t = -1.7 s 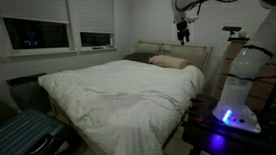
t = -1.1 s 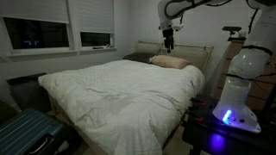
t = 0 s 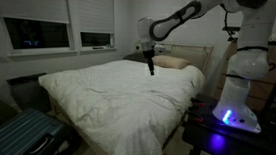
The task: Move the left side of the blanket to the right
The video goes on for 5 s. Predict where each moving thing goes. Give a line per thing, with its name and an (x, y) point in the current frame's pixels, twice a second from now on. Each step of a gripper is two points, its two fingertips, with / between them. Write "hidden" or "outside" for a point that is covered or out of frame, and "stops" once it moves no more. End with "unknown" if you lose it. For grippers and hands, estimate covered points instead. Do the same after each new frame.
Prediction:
gripper: (151, 71)/(152, 75) (144, 84)/(148, 89) (138, 94)/(143, 101) (137, 104)/(144, 112) (140, 112)/(147, 120) (143, 118)/(151, 127) (140, 115)/(148, 124) (140, 115)/(147, 124) (142, 116)/(147, 124) (145, 112)/(145, 114) (147, 108)/(147, 109)

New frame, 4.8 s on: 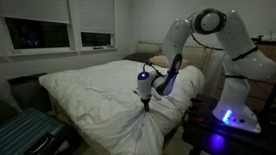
white blanket: (126, 97) (126, 96) (127, 93) (127, 89) (129, 84) (131, 79) stops
gripper: (146, 109)/(146, 109) (145, 104)/(145, 104) (142, 86)/(142, 87) (143, 71)/(143, 71) (148, 58)/(148, 58) (156, 49)/(156, 50) (163, 47)/(162, 47) (169, 47)/(167, 47) (167, 37)/(162, 40) (149, 42)/(144, 45) (149, 57)/(148, 61)

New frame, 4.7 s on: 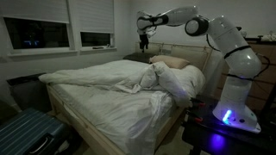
gripper: (147, 49)/(143, 53) (153, 61)/(153, 64) (157, 64)/(161, 67) (153, 61)/(159, 64) (154, 64)/(160, 67) (154, 67)/(160, 69) (151, 66)/(157, 67) (151, 67)/(158, 67) (153, 71)/(160, 71) (155, 71)/(159, 71) (158, 67)/(159, 67)

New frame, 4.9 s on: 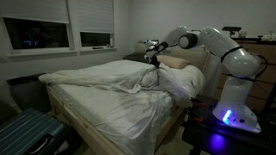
white blanket: (132, 79) (133, 78) (134, 77) (135, 76) (137, 75) (136, 77) stops
gripper: (157, 68)/(159, 68) (162, 66)/(162, 66) (164, 57)/(164, 57) (169, 48)/(169, 49) (176, 46)/(176, 46) (178, 44)/(177, 46) (168, 44)/(168, 48) (161, 48)/(162, 51) (160, 47)/(161, 49) (160, 48)/(161, 50) (164, 48)/(167, 49)

